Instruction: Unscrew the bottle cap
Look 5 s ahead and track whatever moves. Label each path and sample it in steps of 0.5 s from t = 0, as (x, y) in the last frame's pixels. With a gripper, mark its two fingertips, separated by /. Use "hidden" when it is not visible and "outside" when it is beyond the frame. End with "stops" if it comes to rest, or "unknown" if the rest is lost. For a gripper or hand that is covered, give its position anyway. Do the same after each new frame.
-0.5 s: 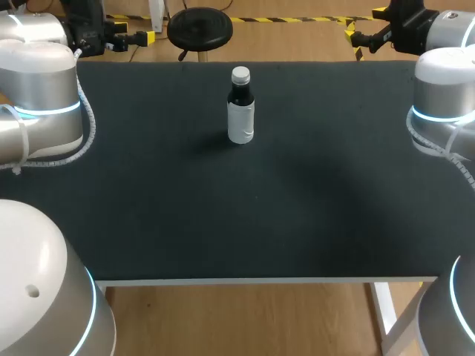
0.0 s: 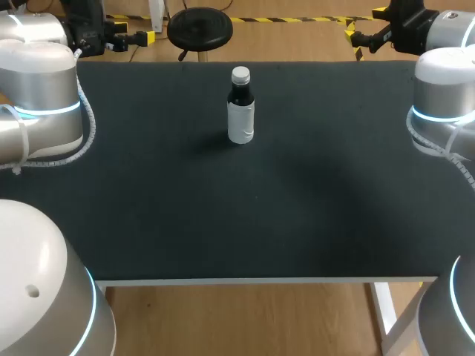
robot's left gripper: (129, 26)/(153, 33) (129, 26)/(153, 33) (138, 12)/(158, 28) (167, 33)/(175, 57) (186, 55)/(185, 78) (210, 67)/(203, 88) (228, 73)/(218, 93) (238, 75)/(227, 95) (247, 77)/(236, 97) (255, 79)/(242, 99) (257, 78)/(243, 98)

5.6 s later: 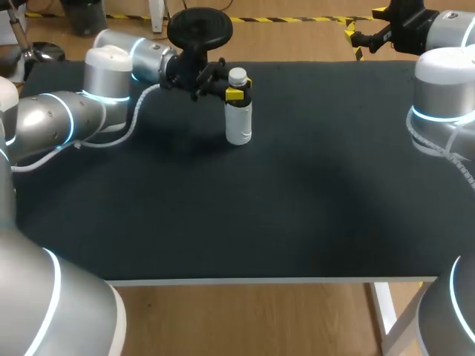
dark bottle with white label: (238, 112) (234, 106) (232, 107) (231, 106) (231, 106) (231, 106) (231, 106) (231, 106) (231, 106) (232, 106) (236, 107)
white bottle cap: (237, 76) (232, 70) (231, 71) (229, 70) (229, 70) (229, 70) (229, 70) (229, 70) (229, 70) (225, 71) (214, 76)
robot's left gripper: (251, 82)/(245, 92) (246, 77)/(240, 86) stops
robot's right gripper: (345, 32)/(369, 14) (345, 32)/(369, 14) (345, 32)/(369, 14) (345, 32)/(369, 14) (345, 32)/(369, 14) (327, 32)/(350, 15) (286, 58)/(308, 39) (243, 72)/(263, 53) (222, 79)/(242, 60) (212, 80)/(230, 62) (207, 81)/(225, 58)

